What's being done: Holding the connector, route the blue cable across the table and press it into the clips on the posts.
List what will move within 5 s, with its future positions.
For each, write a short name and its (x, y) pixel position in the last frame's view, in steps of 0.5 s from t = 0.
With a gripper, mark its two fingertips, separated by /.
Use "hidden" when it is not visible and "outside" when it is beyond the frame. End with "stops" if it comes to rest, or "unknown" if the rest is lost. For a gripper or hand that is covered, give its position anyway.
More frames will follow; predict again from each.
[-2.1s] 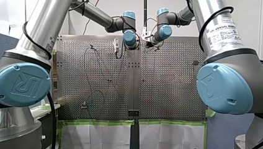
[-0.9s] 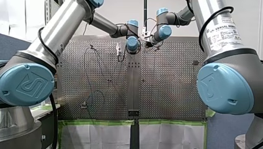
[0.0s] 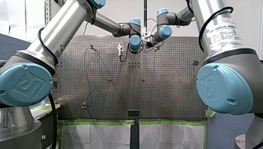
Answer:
left gripper: (136, 49)/(136, 52) (135, 51)/(135, 54) (134, 51)/(134, 53) (133, 57)/(133, 59) (132, 62)/(132, 64) stops
right gripper: (146, 50)/(148, 51) (146, 51)/(148, 52) (144, 53)/(146, 54) (144, 57)/(146, 58) (145, 63)/(147, 64) (145, 65)/(147, 65) stops

